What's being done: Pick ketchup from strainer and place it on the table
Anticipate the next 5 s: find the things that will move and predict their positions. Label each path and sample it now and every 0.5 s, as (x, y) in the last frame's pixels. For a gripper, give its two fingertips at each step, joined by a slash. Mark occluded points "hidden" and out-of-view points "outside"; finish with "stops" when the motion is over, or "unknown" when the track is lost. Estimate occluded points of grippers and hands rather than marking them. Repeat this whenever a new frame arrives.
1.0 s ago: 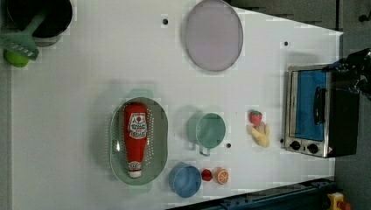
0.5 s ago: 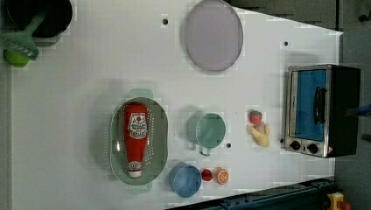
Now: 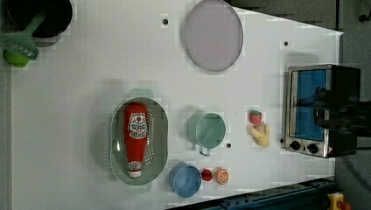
red ketchup bottle: (136, 137) (136, 137) (136, 137) (136, 136) (136, 134) (136, 135) (138, 141) (162, 147) (205, 133) (267, 91) (302, 91)
black robot gripper: (294, 103)/(318, 123) (216, 122)/(230, 136) (144, 138)/(149, 147) (138, 136)/(147, 142) (132, 134)/(145, 137) (127, 133)/(143, 134) (129, 137)/(145, 139) (152, 143)/(170, 145) (193, 129)/(216, 129) (255, 86)/(276, 86) (296, 83)/(313, 84)

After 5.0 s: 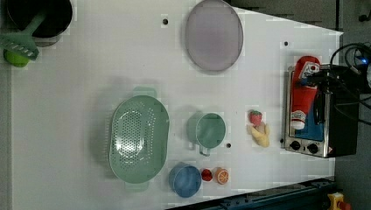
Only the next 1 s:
red ketchup bottle: (304, 90) (282, 99) (253, 108)
black robot gripper: (297, 82)/(315, 83) (276, 92)/(291, 95) (248, 103)/(261, 105)

